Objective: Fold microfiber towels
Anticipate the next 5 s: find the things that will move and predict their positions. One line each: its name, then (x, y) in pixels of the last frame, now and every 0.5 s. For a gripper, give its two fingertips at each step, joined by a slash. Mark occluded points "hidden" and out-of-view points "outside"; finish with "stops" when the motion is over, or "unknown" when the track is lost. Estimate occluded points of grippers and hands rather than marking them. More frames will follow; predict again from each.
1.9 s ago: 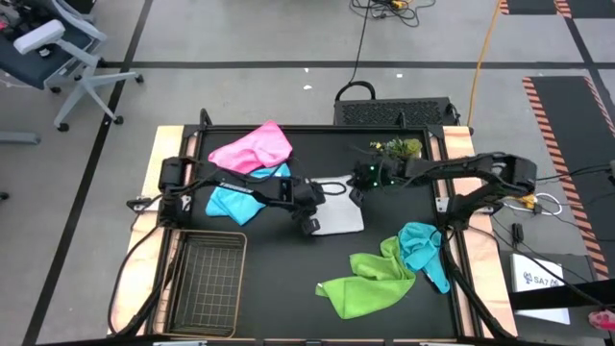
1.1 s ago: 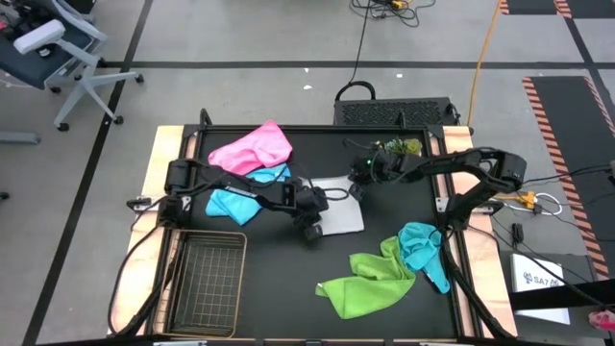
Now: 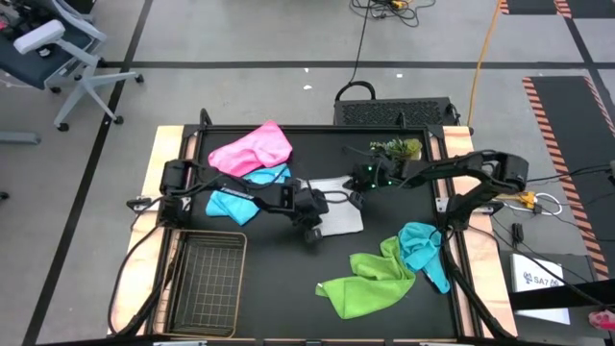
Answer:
white towel: (333, 207) (332, 203) (331, 200) (332, 196) (333, 192) stops
robot's left gripper: (321, 222)/(321, 223) (322, 219)/(322, 220) (313, 218)/(313, 219) (311, 211)/(311, 211) (320, 200)/(321, 200) (316, 188)/(319, 191) (307, 173)/(315, 176) (302, 172)/(312, 174) (307, 173)/(316, 176) (305, 173)/(314, 175) (310, 170)/(318, 172)
robot's right gripper: (342, 186)/(342, 186) (346, 186)/(346, 186) (345, 177)/(345, 177) (350, 170)/(350, 170) (347, 174)/(347, 174) (363, 200)/(363, 198) (360, 213)/(364, 207) (359, 212)/(363, 206) (357, 211)/(361, 206) (353, 212)/(360, 206) (351, 211)/(358, 205)

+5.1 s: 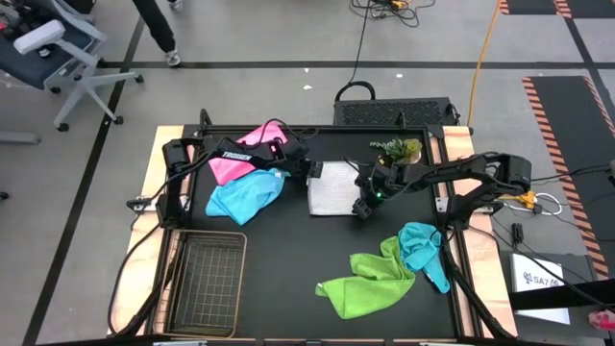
robot's left gripper: (309, 170)/(318, 172) (310, 169)/(318, 171) (316, 170)/(316, 170) (313, 171)/(315, 172) (310, 168)/(319, 171) (313, 168)/(321, 170) (309, 157)/(317, 160) (306, 162)/(314, 165) (302, 155)/(310, 160) (297, 156)/(304, 165) (295, 169)/(301, 182)
robot's right gripper: (351, 211)/(357, 204) (351, 211)/(356, 206) (353, 210)/(354, 209) (354, 210)/(354, 210) (354, 211)/(354, 211) (354, 210)/(354, 210) (354, 210)/(354, 210) (353, 209)/(353, 209) (340, 207)/(340, 207) (342, 186)/(342, 186) (343, 170)/(343, 170)

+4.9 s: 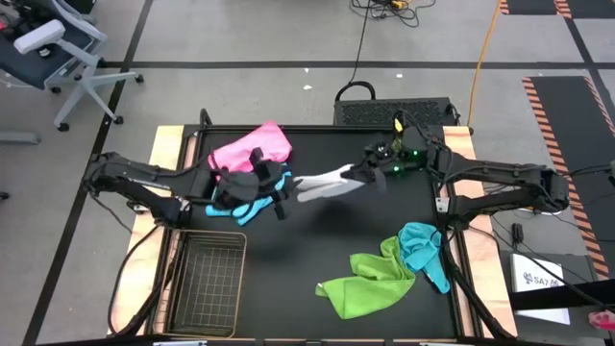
white towel: (329, 184) (331, 181) (333, 178) (334, 177) (335, 176) (335, 176) (335, 173) (334, 170) (281, 168) (264, 197) (239, 249)
robot's left gripper: (297, 168)/(303, 180) (298, 173)/(305, 186) (304, 171)/(311, 187) (306, 161)/(317, 181) (306, 149)/(318, 170) (313, 154)/(321, 171) (319, 167)/(319, 168) (317, 165)/(317, 166) (287, 151)/(287, 151) (255, 171)/(255, 172) (229, 228)/(229, 229)
robot's right gripper: (343, 173)/(343, 173) (343, 161)/(343, 161) (339, 162)/(339, 162) (340, 160)/(340, 160) (340, 161)/(340, 161) (340, 161)/(340, 161) (340, 161)/(340, 161) (345, 157)/(343, 154) (376, 154)/(367, 145) stops

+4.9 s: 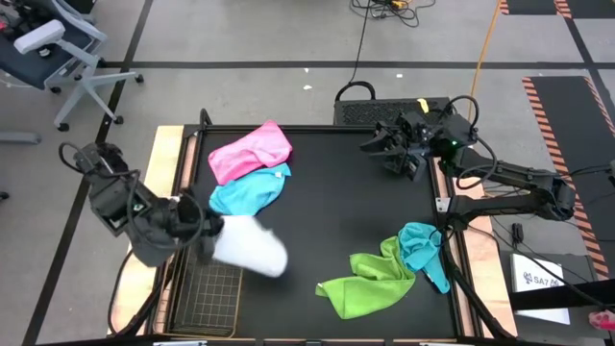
white towel: (247, 245) (209, 263) (196, 277) (190, 289) (189, 301) (204, 306) (210, 299) (210, 289) (210, 279) (212, 275) (212, 274)
robot's left gripper: (238, 221)/(238, 222) (197, 251)/(198, 251) (173, 274)/(173, 274) (190, 292)/(190, 292) (187, 302)/(187, 303) (197, 310)/(197, 310) (210, 299)/(210, 300) (203, 271)/(203, 271) (204, 259)/(204, 259) (201, 248)/(204, 253) (203, 240)/(211, 250)

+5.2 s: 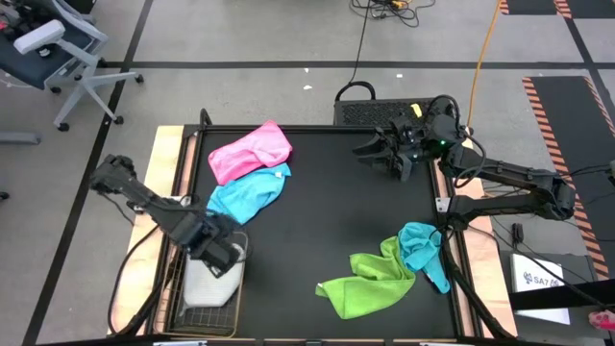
robot's left gripper: (205, 245)/(212, 255) (204, 260)/(211, 271) (232, 213)/(242, 222) (236, 163)/(248, 170) (234, 167)/(245, 174) (223, 234)/(231, 243) (219, 285)/(220, 285) (216, 287)/(216, 288) (223, 283)/(223, 283) (238, 202)/(238, 202) (249, 141)/(251, 142)
robot's right gripper: (361, 157)/(356, 151) (358, 162)/(353, 155) (334, 181)/(331, 177) (330, 190)/(330, 190) (328, 186)/(328, 186) (330, 176)/(330, 176) (332, 170)/(332, 170) stops

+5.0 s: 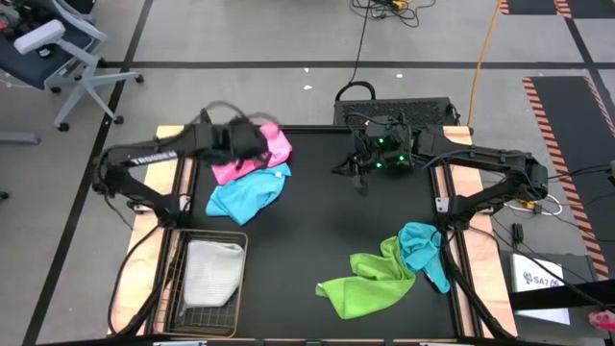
robot's left gripper: (249, 141)/(251, 142) (241, 118)/(243, 120) (228, 129)/(235, 134) (207, 144)/(217, 148) (210, 149)/(219, 153) (215, 160)/(224, 166) (227, 160)/(234, 168) (227, 166)/(234, 173) (230, 172)/(232, 173) (238, 159)/(238, 159) (260, 161)/(260, 161)

